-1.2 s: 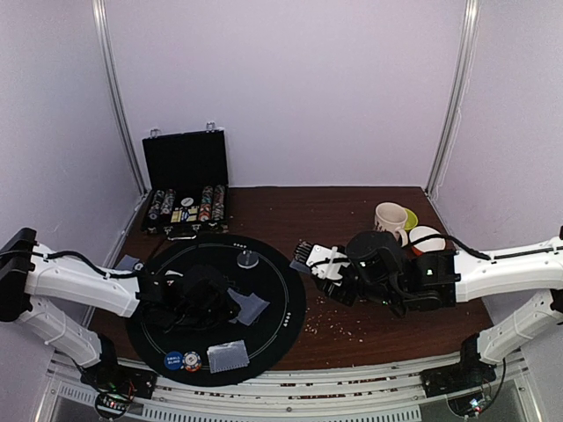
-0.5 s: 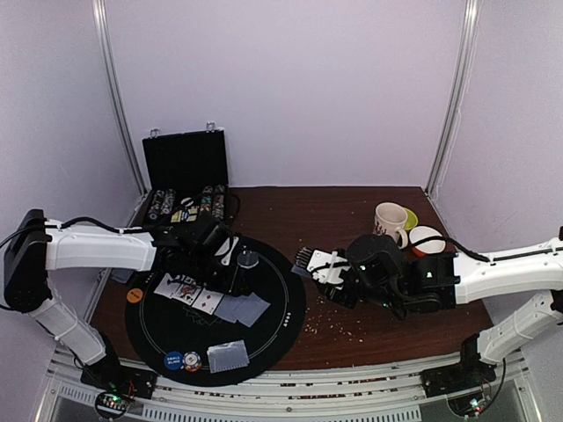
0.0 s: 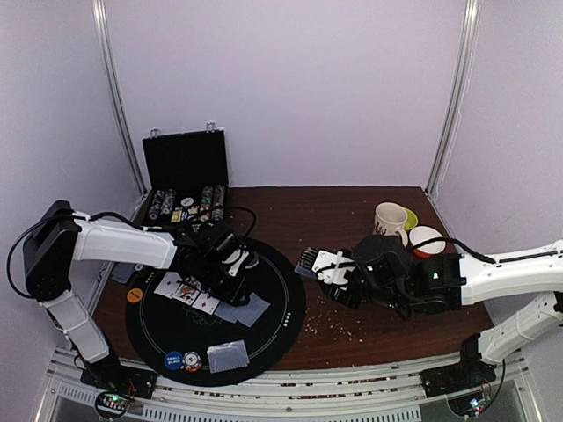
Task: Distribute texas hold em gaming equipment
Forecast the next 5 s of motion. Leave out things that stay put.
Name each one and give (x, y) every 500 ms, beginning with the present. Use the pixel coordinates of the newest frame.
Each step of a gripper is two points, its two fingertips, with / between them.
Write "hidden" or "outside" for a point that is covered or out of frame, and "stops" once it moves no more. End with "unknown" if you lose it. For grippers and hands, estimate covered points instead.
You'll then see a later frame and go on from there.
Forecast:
blue-backed card deck: (308, 271) (308, 273) (307, 274) (307, 274) (307, 274) (306, 270) (309, 270) hidden hidden (331, 320) (331, 320)
left gripper: (239, 306)/(247, 301) (238, 310)/(246, 305) (235, 313)/(243, 308) (235, 312)/(242, 307) (235, 314)/(242, 308) (239, 296)/(245, 289) (218, 239)/(221, 229) (169, 194)/(169, 183) (162, 193)/(162, 182) (161, 193)/(161, 182) (156, 197)/(155, 186)
right gripper: (304, 273)/(302, 258) (303, 274)/(301, 261) (303, 276)/(301, 263) (303, 276)/(301, 263) (303, 276)/(301, 263) (302, 272)/(300, 258) (305, 274)/(300, 254) (316, 307)/(306, 278) (319, 328)/(309, 297) (317, 330)/(310, 293) (315, 251)/(321, 198)

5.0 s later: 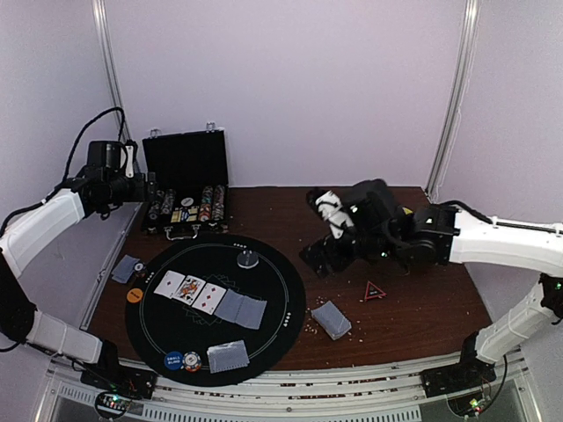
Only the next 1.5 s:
left gripper: (157, 193)/(157, 182) (146, 230)/(139, 219) (151, 243)/(143, 232) (156, 255)/(148, 244)
right gripper: (304, 256)/(311, 199) (416, 210)/(419, 187) (421, 238)/(425, 219) (419, 252)/(422, 236)

